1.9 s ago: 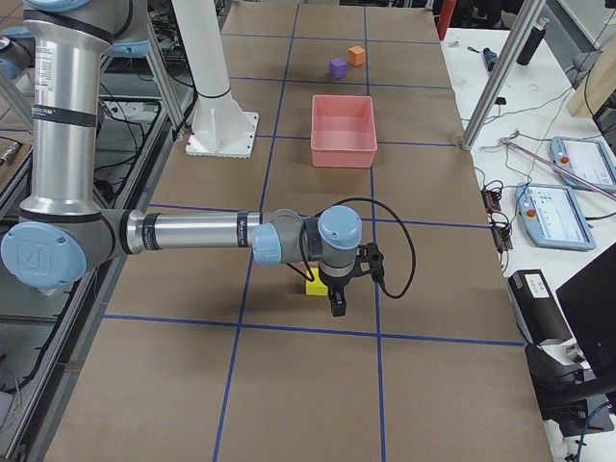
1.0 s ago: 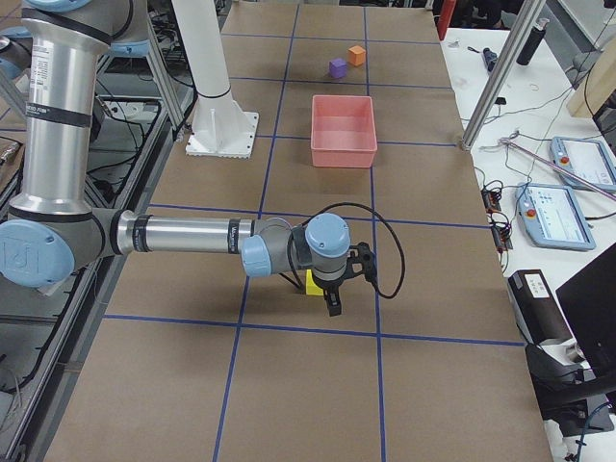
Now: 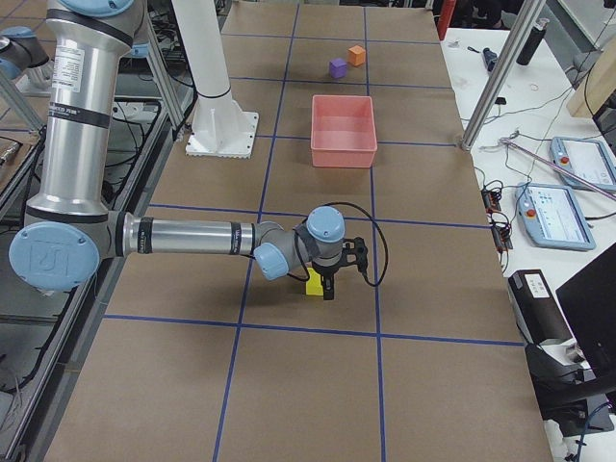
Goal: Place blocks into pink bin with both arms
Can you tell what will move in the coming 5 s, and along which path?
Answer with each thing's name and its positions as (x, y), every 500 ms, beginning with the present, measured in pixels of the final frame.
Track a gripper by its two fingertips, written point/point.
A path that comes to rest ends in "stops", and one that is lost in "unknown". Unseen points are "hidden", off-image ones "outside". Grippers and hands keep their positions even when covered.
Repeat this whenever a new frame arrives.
yellow block: (317, 282) (317, 282) (317, 281) (320, 274) (323, 266) (327, 255) (332, 204) (337, 153) (339, 121) (336, 126) (335, 138)
robot's left gripper: outside outside outside outside outside outside outside (350, 9)/(350, 16) (346, 29)/(351, 34) (339, 46)/(347, 53) (335, 55)/(342, 64)
robot's right gripper: (325, 265)/(328, 294) (324, 263)/(326, 291) (321, 264)/(322, 291) (317, 268)/(319, 295) (317, 272)/(318, 292) (329, 245)/(329, 263) (356, 180)/(355, 197) (351, 124)/(347, 136) (339, 113)/(336, 124) (337, 119)/(333, 129) (337, 117)/(331, 134)

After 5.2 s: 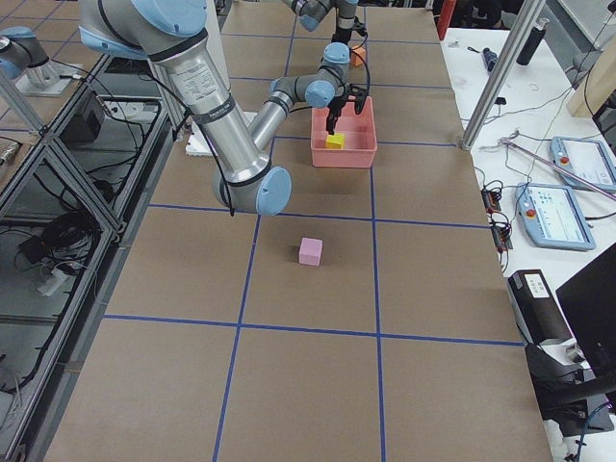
purple block: hidden hidden hidden (344, 69) (340, 85) (336, 102) (334, 109) (334, 114) (333, 119) stops
robot's left gripper: (333, 57)/(341, 67) (333, 61)/(340, 70) (336, 65)/(340, 70) (344, 59)/(349, 64) (342, 78)/(347, 84) (333, 98)/(338, 105) (329, 103)/(333, 111) (327, 104)/(331, 112) stops
robot's right gripper: (337, 117)/(331, 134) (342, 117)/(335, 134) (355, 137)/(349, 155) (353, 175)/(349, 194) (343, 207)/(341, 228) (330, 227)/(326, 250) (326, 235)/(322, 258) (317, 234)/(313, 257) (314, 234)/(311, 257) (313, 233)/(310, 257) (312, 233)/(305, 255)

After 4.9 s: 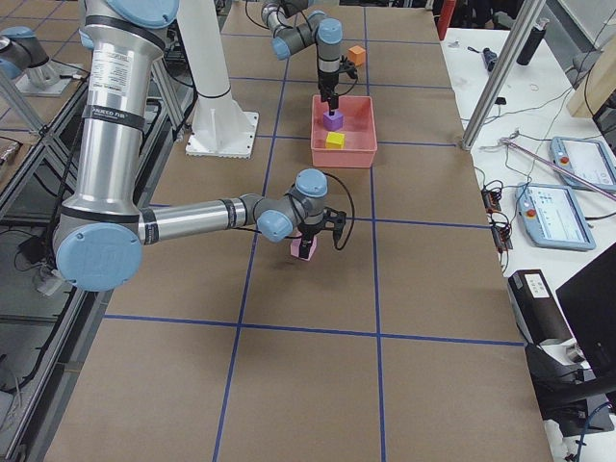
pink block: (303, 245) (304, 239) (319, 197) (343, 135) (352, 115) (355, 112) (357, 118) (357, 127) stops
robot's left gripper: (323, 103)/(330, 115) (328, 96)/(335, 107) (340, 61)/(342, 71) (352, 39)/(350, 48) (360, 32)/(358, 41) (361, 35)/(362, 44) (358, 38)/(365, 47) (353, 38)/(361, 47) (351, 45)/(359, 54) (348, 50)/(356, 59) (354, 55)/(359, 60)
robot's right gripper: (312, 233)/(305, 256) (310, 234)/(304, 249) (330, 196)/(326, 208) (354, 121)/(348, 131) (354, 105)/(349, 114) (358, 106)/(352, 114) (363, 102)/(353, 116) (364, 100)/(355, 116) (364, 103)/(354, 119) (364, 102)/(354, 118) (367, 116)/(356, 134)

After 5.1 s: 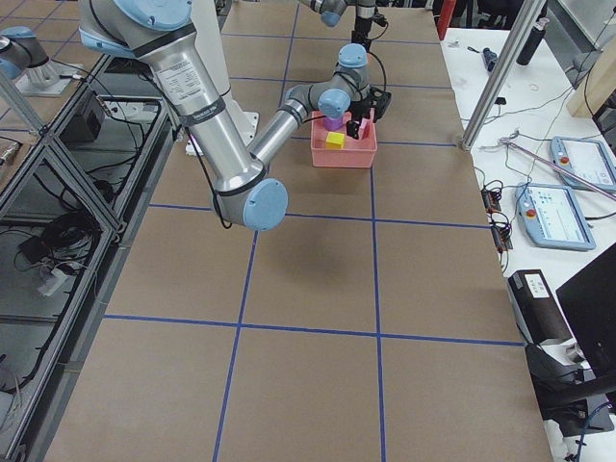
orange block: hidden hidden (339, 96) (330, 110) (325, 120) (325, 126) stops
robot's left gripper: (354, 55)/(360, 60) (355, 65)/(363, 68) (329, 98)/(336, 102) (317, 112)/(323, 118) (316, 113)/(326, 123) (323, 102)/(333, 110) (332, 63)/(335, 72) (347, 18)/(345, 28) outside/(350, 7) stops
robot's right gripper: (366, 120)/(356, 139) (362, 162)/(355, 182) (360, 179)/(354, 199) (360, 180)/(354, 200) (359, 180)/(354, 200) (360, 183)/(354, 204) (358, 209)/(356, 233) (351, 239)/(353, 266) (350, 260)/(353, 290) (347, 267)/(349, 297) (352, 266)/(354, 296)

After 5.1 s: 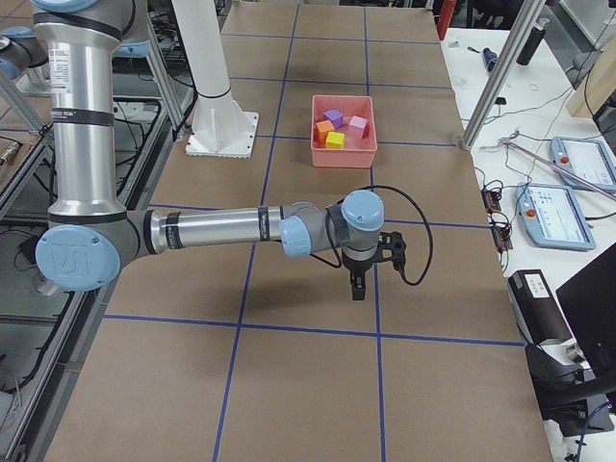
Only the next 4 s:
robot's left gripper: outside/(350, 3) outside outside outside outside outside stops

